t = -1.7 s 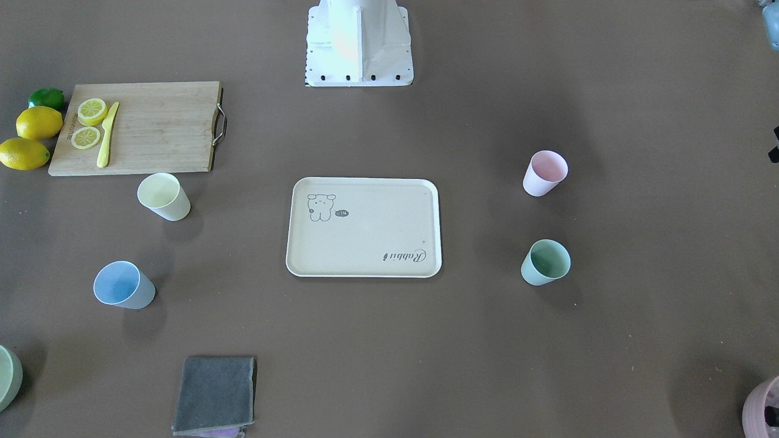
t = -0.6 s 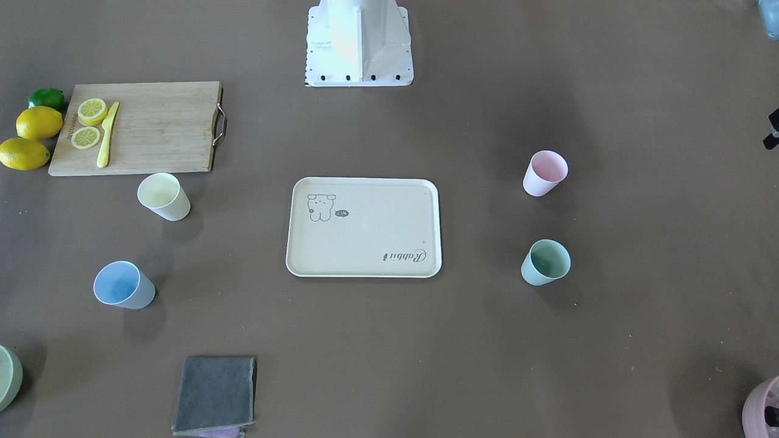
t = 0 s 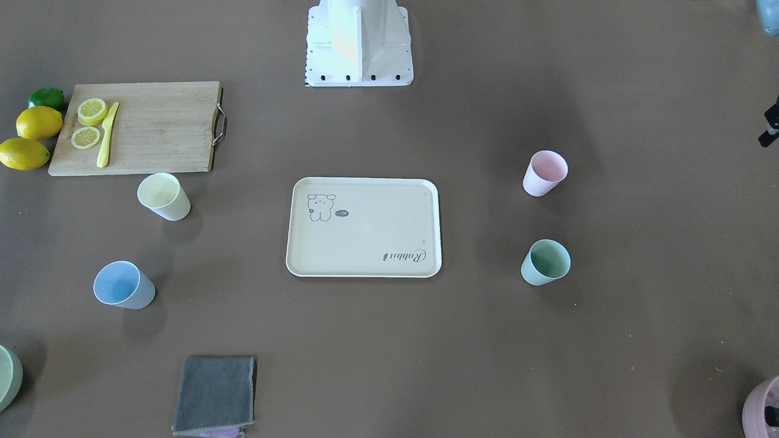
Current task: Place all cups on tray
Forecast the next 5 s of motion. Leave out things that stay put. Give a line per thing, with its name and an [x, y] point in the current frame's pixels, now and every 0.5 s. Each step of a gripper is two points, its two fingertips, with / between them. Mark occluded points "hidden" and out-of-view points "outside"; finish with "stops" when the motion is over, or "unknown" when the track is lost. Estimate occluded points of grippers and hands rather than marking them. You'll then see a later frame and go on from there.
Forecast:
pink cup: [545, 173] [545, 173] [545, 173] [545, 173] [545, 173] [541, 174] [534, 175] [517, 178] [458, 188] [425, 192] [418, 193]
pale yellow cup: [163, 196] [163, 196] [163, 196] [163, 196] [163, 196] [163, 196] [163, 196] [173, 196] [222, 195] [258, 194] [281, 194]
robot's left gripper: outside/[763, 145] [754, 149]/[707, 144] [671, 157]/[629, 153] [609, 162]/[572, 161] [579, 170]/[548, 169] [560, 176]/[553, 176] [552, 176]/[550, 176] [541, 179]/[540, 179] [478, 184]/[477, 184] [431, 195]/[430, 195] [426, 198]/[425, 198]
robot's right gripper: outside outside [51, 175]/[3, 183] [98, 178]/[52, 187] [120, 185]/[75, 194] [142, 197]/[98, 205] [161, 199]/[121, 207] [160, 200]/[139, 205] [187, 205]/[185, 205] [267, 191]/[266, 191] [298, 188]/[297, 188]

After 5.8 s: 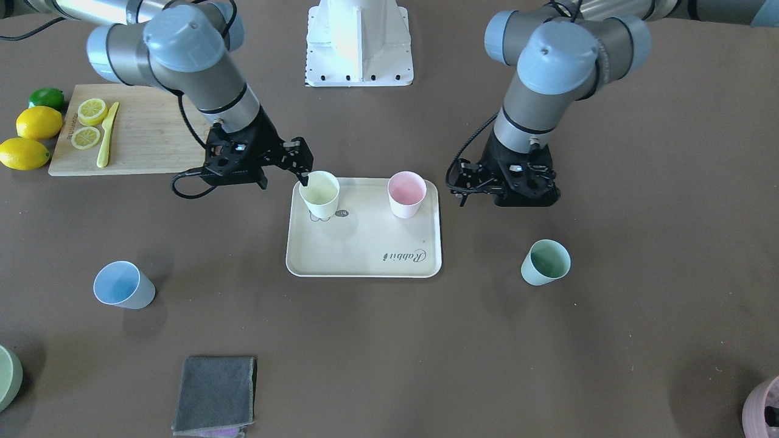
green cup: [545, 262] [545, 262] [545, 262] [545, 262] [538, 256] [501, 249] [456, 242] [432, 237] [417, 234] stops
blue cup: [123, 285] [123, 285] [123, 285] [123, 285] [123, 285] [123, 285] [127, 284] [195, 264] [253, 249] [289, 242] [323, 236]
robot's left gripper: [500, 203]/[458, 202] [590, 236]/[538, 235] [606, 266]/[559, 265] [589, 271]/[557, 270] [558, 261]/[554, 261] [525, 253]/[522, 253] [472, 243]/[470, 243] [439, 231]/[438, 231] [434, 234]/[426, 235] [451, 236]/[412, 236] [472, 231]/[426, 231]
robot's right gripper: [302, 185]/[270, 188] [201, 206]/[151, 212] [129, 236]/[75, 242] [72, 256]/[15, 263] [75, 264]/[19, 271] [110, 269]/[57, 276] [111, 284]/[71, 288] [142, 281]/[140, 281] [247, 241]/[246, 241] [292, 226]/[291, 226] [311, 233]/[299, 232]

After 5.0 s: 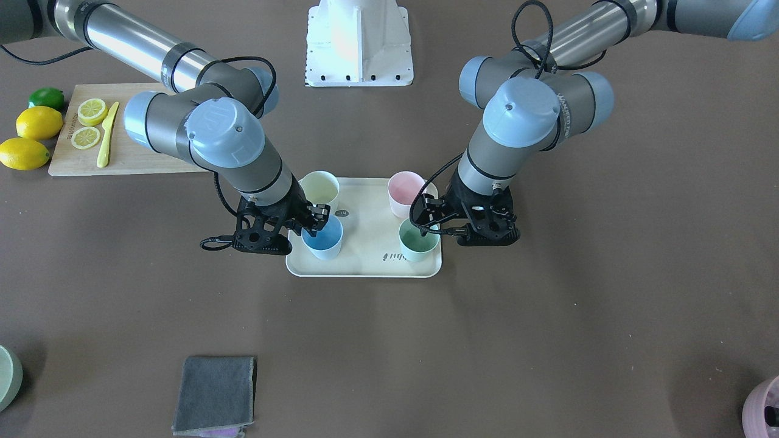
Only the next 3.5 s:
robot's left gripper: [468, 232]/[423, 232] [548, 216]/[499, 213] [686, 207]/[630, 200] [767, 175]/[715, 165] outside/[731, 156] outside/[747, 155] stops
robot's right gripper: [308, 233]/[302, 232] [223, 232]/[179, 232] [43, 234]/outside outside outside outside stops

